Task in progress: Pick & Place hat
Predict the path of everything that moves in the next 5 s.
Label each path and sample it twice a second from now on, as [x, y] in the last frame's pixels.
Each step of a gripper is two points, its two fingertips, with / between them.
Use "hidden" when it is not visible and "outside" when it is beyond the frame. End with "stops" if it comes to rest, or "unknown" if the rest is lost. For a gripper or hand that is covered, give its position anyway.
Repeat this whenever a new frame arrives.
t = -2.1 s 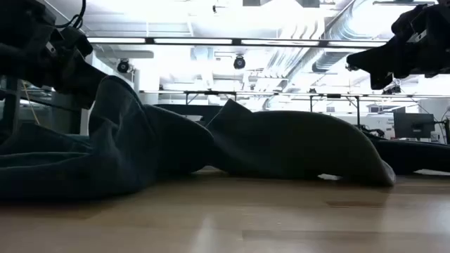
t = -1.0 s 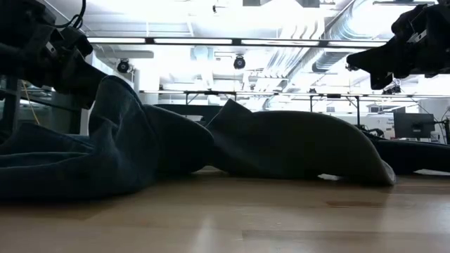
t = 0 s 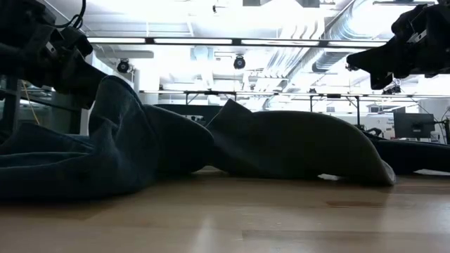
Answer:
robot's left gripper: [120, 96]/[116, 89] [124, 91]/[122, 84] [120, 61]/[125, 56] [107, 44]/[125, 36] [104, 65]/[124, 59] [101, 80]/[124, 76] [96, 113]/[120, 116] [90, 131]/[114, 138] [89, 142]/[113, 147] [92, 151]/[116, 154] [105, 153]/[120, 153]

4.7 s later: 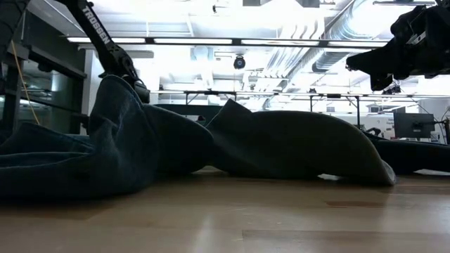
blue denim cap: hidden hidden hidden hidden hidden [149, 94] [168, 93] [192, 92] [201, 104] [200, 115] hidden
robot's left gripper: [93, 152]/[118, 154] [108, 153]/[116, 153] [110, 151]/[111, 151] [116, 129]/[116, 129] [119, 114]/[119, 114] [127, 91]/[127, 91] [155, 66]/[155, 66] [178, 76]/[178, 76] [187, 103]/[187, 103] [182, 107]/[182, 107] [178, 109]/[189, 105]

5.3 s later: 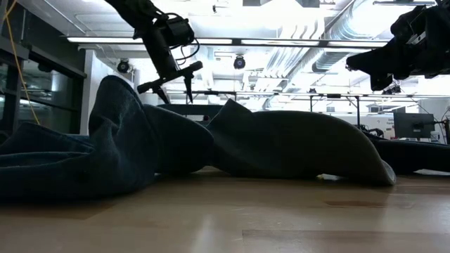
robot's left gripper: [176, 109]/[191, 103] [185, 87]/[199, 81] [173, 66]/[186, 58] [167, 71]/[181, 58] [142, 78]/[160, 62] [118, 82]/[138, 67] [125, 78]/[144, 64] [155, 68]/[170, 51] [169, 68]/[180, 51] [174, 62]/[182, 43] [164, 62]/[170, 44]
robot's right gripper: [346, 61]/[346, 61] [346, 61]/[346, 61] [346, 61]/[346, 61] [346, 57]/[346, 57] [344, 56]/[344, 56] [352, 47]/[352, 47] [364, 58]/[367, 60] [370, 72]/[379, 76] [372, 93]/[384, 100] [360, 100]/[377, 106] [338, 110]/[360, 117]

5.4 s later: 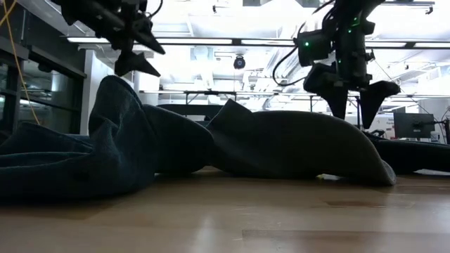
dark blue baseball cap: [409, 156] [409, 156] [409, 156] [409, 156] [410, 156] [412, 157] [414, 155] [415, 144] [403, 113] [357, 90] [289, 85]
robot's left gripper: [159, 72]/[164, 56] [154, 80]/[158, 64] [154, 79]/[157, 63] [154, 79]/[158, 63] [153, 79]/[157, 63] [153, 80]/[157, 64] [153, 80]/[156, 64] [152, 77]/[156, 61] [152, 73]/[155, 57] [152, 71]/[155, 54] [152, 67]/[155, 50]
robot's right gripper: [340, 128]/[365, 130] [348, 136]/[375, 134] [357, 137]/[385, 131] [361, 154]/[389, 144] [380, 164]/[408, 153] [391, 169]/[417, 159] [405, 162]/[409, 160] [409, 146]/[410, 146] [399, 102]/[399, 102] [334, 76]/[334, 76] [286, 65]/[286, 65]

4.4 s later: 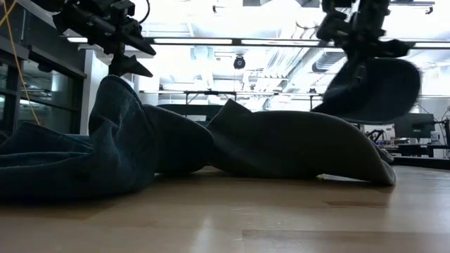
dark blue baseball cap: [371, 91] [303, 86] [258, 83] [247, 72] [233, 71] [229, 74] [229, 79] [226, 81] [222, 78] [216, 73] [215, 74]
robot's left gripper: [152, 72]/[155, 55] [152, 67]/[155, 50] [152, 68]/[155, 52] [158, 62]/[163, 46] [173, 55]/[178, 38] [186, 65]/[193, 40] [202, 67]/[208, 41] [204, 73]/[210, 46] [202, 73]/[210, 48] [204, 70]/[210, 44] [202, 74]/[207, 62]
robot's right gripper: [349, 80]/[349, 80] [291, 65]/[291, 65] [272, 69]/[272, 69] [264, 59]/[264, 59] [251, 56]/[251, 56] [247, 60]/[247, 61] [243, 65]/[243, 65] [242, 61]/[242, 62] [239, 51]/[239, 51] [233, 51]/[233, 51] [232, 54]/[232, 54]

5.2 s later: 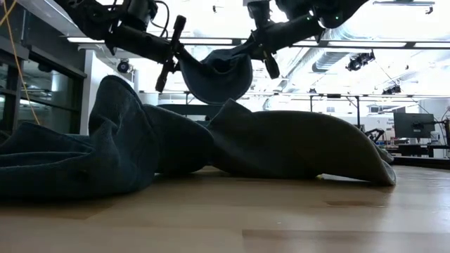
dark blue baseball cap: [216, 77] [210, 81] [199, 93] [193, 100] [188, 104] [184, 109] [180, 110] stops
robot's left gripper: [204, 69]/[204, 68] [198, 75]/[198, 75] [187, 87]/[187, 87] [189, 93]/[189, 93] [191, 102]/[192, 100] [181, 102]/[194, 88] [171, 99]/[186, 90] [169, 96]/[183, 90] [160, 84]/[174, 74] [151, 87]/[168, 73] [139, 85]/[159, 70]
robot's right gripper: [232, 54]/[232, 54] [246, 45]/[250, 54] [263, 45]/[270, 58] [264, 48]/[271, 61] [266, 51]/[272, 64] [269, 56]/[276, 69] [266, 54]/[273, 67] [266, 54]/[272, 66] [272, 65]/[278, 77] [283, 66]/[290, 78] [302, 66]/[308, 80]

